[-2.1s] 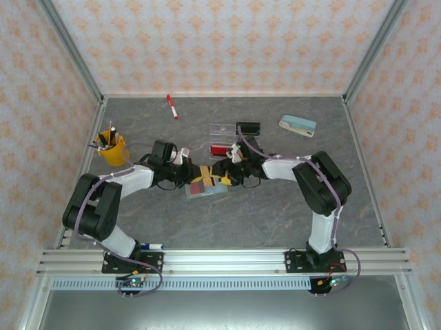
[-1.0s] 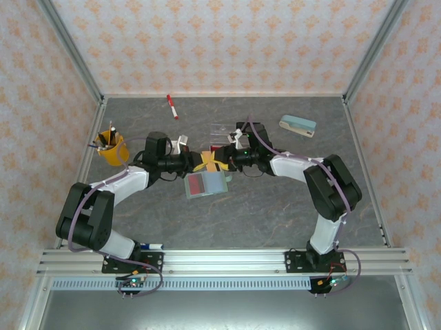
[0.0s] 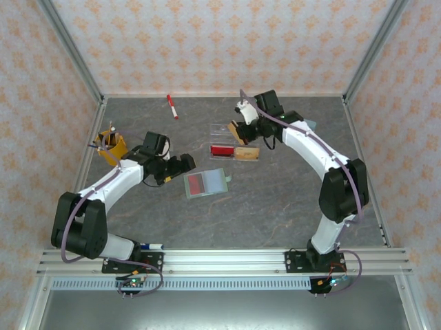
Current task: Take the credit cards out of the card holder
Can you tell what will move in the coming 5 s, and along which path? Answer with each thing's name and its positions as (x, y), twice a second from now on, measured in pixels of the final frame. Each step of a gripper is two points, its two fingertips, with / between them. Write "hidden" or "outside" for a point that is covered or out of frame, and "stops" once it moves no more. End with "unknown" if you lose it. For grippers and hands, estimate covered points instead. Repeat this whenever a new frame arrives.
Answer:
gold credit card: (236, 133) (244, 148) (247, 152) (247, 153) (247, 153) (247, 153) (247, 153) hidden (247, 153) stops
robot's left gripper: (173, 177)/(193, 167) (170, 176)/(191, 168) (170, 177)/(191, 168) (170, 178)/(191, 169) (170, 178)/(191, 170) (171, 179)/(192, 171) (172, 182)/(192, 173) (170, 185)/(190, 175) (162, 184)/(182, 172) (172, 183)/(186, 172) (182, 184)/(189, 179)
robot's right gripper: (238, 132)/(238, 132) (246, 146)/(246, 146) (247, 150)/(247, 150) (248, 152)/(248, 152) (246, 153)/(247, 152) (247, 153)/(248, 148) (243, 142)/(246, 136) (223, 151)/(230, 149) (196, 181)/(209, 180) (203, 184)/(212, 182) (206, 183)/(211, 183)

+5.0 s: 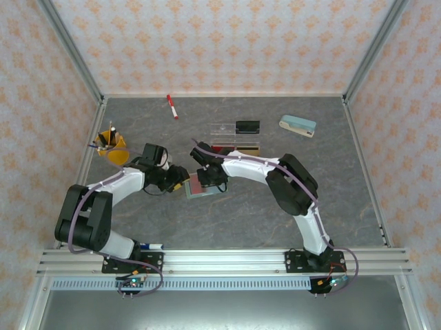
red credit card: (196, 184) (197, 183) (198, 183) (202, 182) (209, 181) (211, 181) (211, 181) (210, 180) (199, 178) (199, 157) (213, 141)
robot's left gripper: (183, 184)/(189, 179) (189, 183)/(194, 180) (193, 182)/(196, 179) (200, 177)/(204, 174) (208, 173)/(214, 168) (201, 177)/(206, 173) (204, 180)/(208, 177) (205, 178)/(205, 178) (192, 177)/(192, 177) (196, 154)/(196, 154) (214, 135)/(214, 135)
robot's right gripper: (206, 183)/(211, 183) (206, 183)/(211, 183) (206, 183)/(210, 183) (213, 179)/(220, 180) (222, 168)/(230, 169) (214, 175)/(218, 175) (216, 178)/(220, 178) (216, 178)/(220, 178) (215, 176)/(221, 177) (227, 150)/(239, 155) (254, 147)/(269, 155)

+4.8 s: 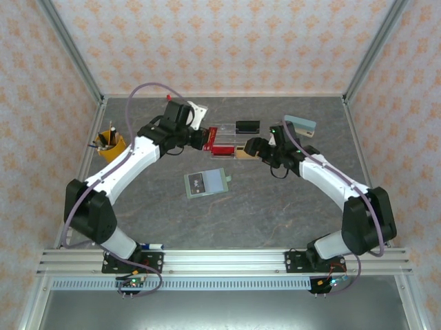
red credit card: (209, 138) (218, 144) (222, 148) stops
robot's left gripper: (208, 136)/(208, 136) (222, 133)/(222, 133) (223, 143)/(223, 143) (225, 143)/(225, 143) (225, 143)/(225, 143) (224, 141)/(224, 141) (225, 146)/(225, 146) (225, 148)/(225, 148) (226, 147)/(226, 149) (221, 131)/(224, 142) (177, 137)/(197, 147)
robot's right gripper: (247, 148)/(262, 156) (260, 148)/(276, 157) (259, 149)/(278, 159) (260, 150)/(279, 160) (260, 150)/(279, 161) (260, 150)/(279, 161) (260, 151)/(279, 161) (260, 151)/(279, 161) (260, 151)/(279, 162) (254, 155)/(273, 163) (207, 174)/(224, 173)

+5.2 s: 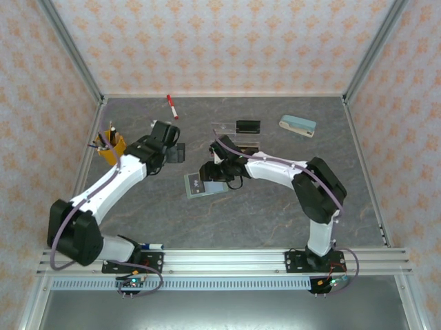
black credit card: (196, 184) (196, 184) (196, 184) (196, 184) (196, 184) (196, 184) (196, 183) (202, 180) (218, 161) (234, 139) (246, 125)
robot's left gripper: (154, 150)/(178, 150) (157, 172)/(180, 165) (180, 181)/(186, 177) (188, 184)/(188, 184) (188, 184)/(188, 184) (189, 184)/(189, 184) (189, 185)/(189, 185) (188, 184)/(190, 183) (174, 165)/(190, 160) (155, 160)/(178, 153) (157, 162)/(181, 154)
robot's right gripper: (202, 177)/(213, 177) (197, 178)/(203, 179) (200, 179)/(205, 180) (200, 179)/(205, 180) (199, 181)/(202, 181) (199, 181)/(202, 182) (200, 180)/(201, 181) (206, 178)/(206, 178) (223, 155)/(223, 155) (246, 119)/(246, 119) (248, 120)/(248, 120)

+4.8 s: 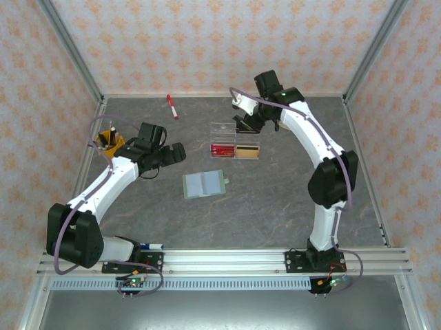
robot's left gripper: (157, 161)/(180, 154) (157, 162)/(180, 155) (157, 162)/(180, 155) (157, 163)/(181, 157) (157, 163)/(181, 156) (157, 168)/(180, 160) (177, 179)/(185, 174) (185, 181)/(189, 179) (184, 182)/(189, 179) (193, 180)/(193, 180) (189, 175)/(196, 172)
robot's right gripper: (247, 121)/(247, 121) (250, 120)/(250, 120) (252, 122)/(252, 122) (251, 122)/(251, 122) (250, 122)/(251, 118) (245, 122)/(248, 115) (217, 147)/(224, 143) (208, 177)/(215, 176) (209, 178)/(217, 177) (209, 178)/(216, 178) (212, 175)/(223, 175)

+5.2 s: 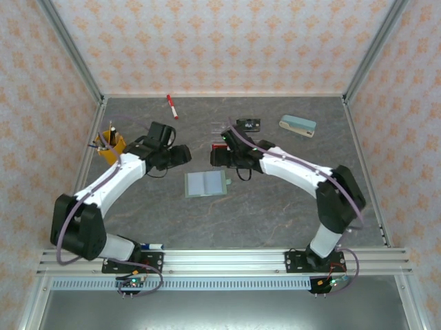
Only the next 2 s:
robot's left gripper: (172, 162)/(187, 157) (120, 165)/(145, 154) (118, 164)/(143, 156) (130, 155)/(155, 153) (134, 156)/(158, 154)
robot's right gripper: (215, 159)/(231, 160) (273, 133)/(300, 140) (311, 156)/(335, 166) (306, 151)/(330, 159) (299, 153)/(323, 160)

